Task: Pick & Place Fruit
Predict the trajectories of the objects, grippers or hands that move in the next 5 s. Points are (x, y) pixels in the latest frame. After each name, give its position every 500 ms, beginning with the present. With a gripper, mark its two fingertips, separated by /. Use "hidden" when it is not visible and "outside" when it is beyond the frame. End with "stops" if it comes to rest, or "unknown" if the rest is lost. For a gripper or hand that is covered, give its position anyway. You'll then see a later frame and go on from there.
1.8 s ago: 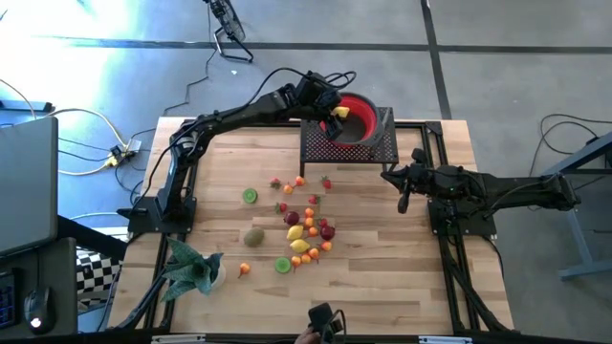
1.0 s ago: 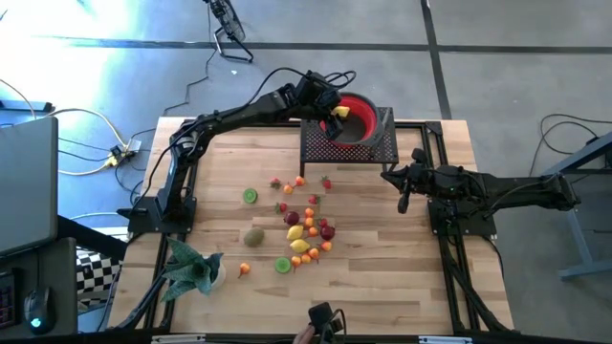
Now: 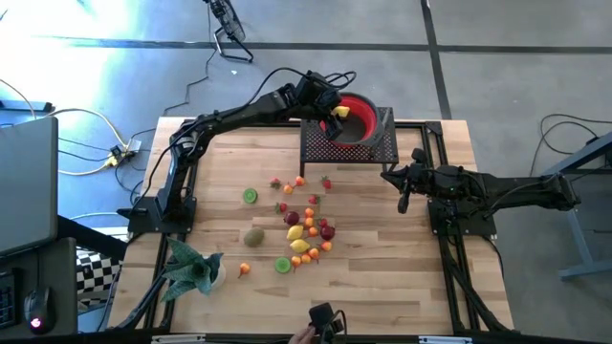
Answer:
yellow lemon: (340, 112) (340, 112) (340, 112) (340, 122) (339, 130) (337, 134) stops
robot's left gripper: (341, 108)/(347, 119) (342, 109)/(347, 119) (342, 109)/(347, 119) (341, 108)/(348, 121) (340, 106)/(348, 123) (341, 109)/(349, 125) (343, 113)/(350, 129) (344, 112)/(351, 128) (345, 116)/(351, 133) (346, 127)/(350, 146) (348, 124)/(353, 143)

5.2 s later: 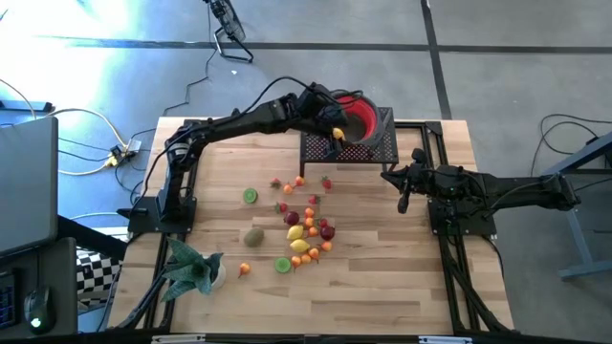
robot's left gripper: (347, 126)/(352, 145) (346, 135)/(350, 153) (320, 145)/(323, 165) (299, 159)/(299, 181) (286, 185)/(283, 207) (286, 185)/(283, 207) (286, 185)/(283, 207) (286, 185)/(283, 207) (286, 185)/(283, 207) (285, 186)/(284, 207) (284, 177)/(284, 198)

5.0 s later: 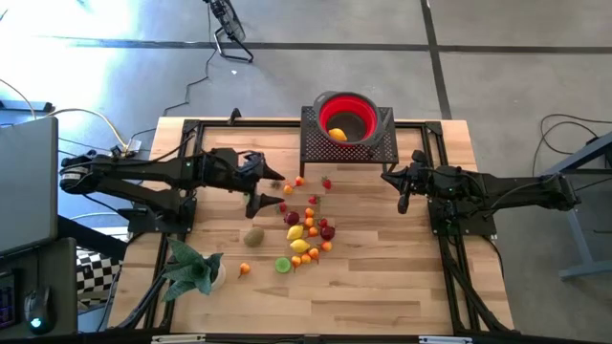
robot's left gripper: (284, 177)/(284, 198) (279, 173)/(280, 193) (280, 177)/(280, 197) (273, 169)/(278, 186) (259, 168)/(269, 183) (252, 170)/(262, 187) (251, 180)/(261, 197) (244, 181)/(257, 193) (244, 182)/(258, 193) (247, 190)/(260, 201) (246, 192)/(259, 202)

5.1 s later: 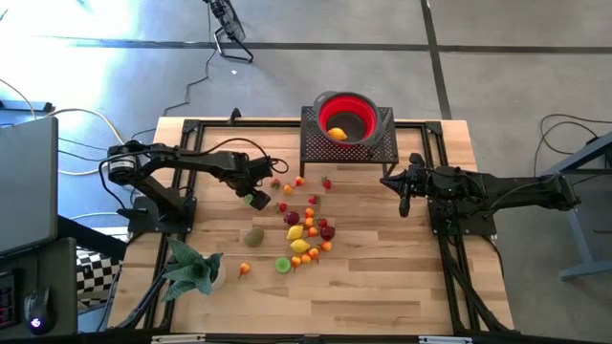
green kiwi half: (250, 196) (250, 196) (250, 196) (250, 196) (250, 196) (250, 195) (252, 194) (252, 194) (265, 188) (281, 169) (297, 150)
robot's left gripper: (246, 192)/(259, 202) (248, 193)/(258, 201) (248, 193)/(258, 201) (248, 193)/(258, 201) (248, 193)/(258, 201) (249, 192)/(259, 200) (253, 192)/(262, 199) (254, 191)/(263, 199) (267, 186)/(276, 193) (272, 182)/(281, 190) (304, 155)/(311, 166)

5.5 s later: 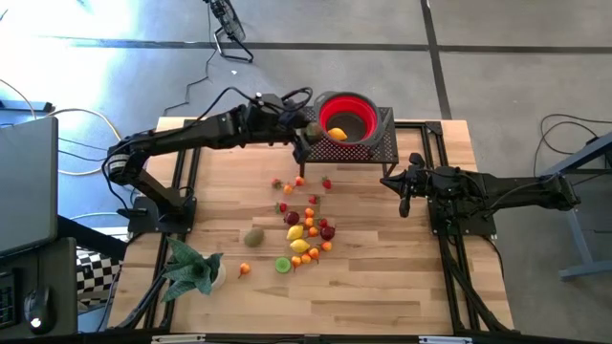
green kiwi half: (314, 131) (313, 132) (312, 132) (312, 133) (313, 132) (324, 122) (336, 112) (348, 102) (347, 107) (346, 112) (345, 113)
robot's left gripper: (315, 123)/(322, 136) (315, 123)/(322, 136) (313, 125)/(320, 138) (312, 126)/(319, 139) (314, 124)/(321, 137) (325, 117)/(333, 129) (345, 106)/(354, 118) (344, 100)/(354, 109) (338, 109)/(348, 118) stops

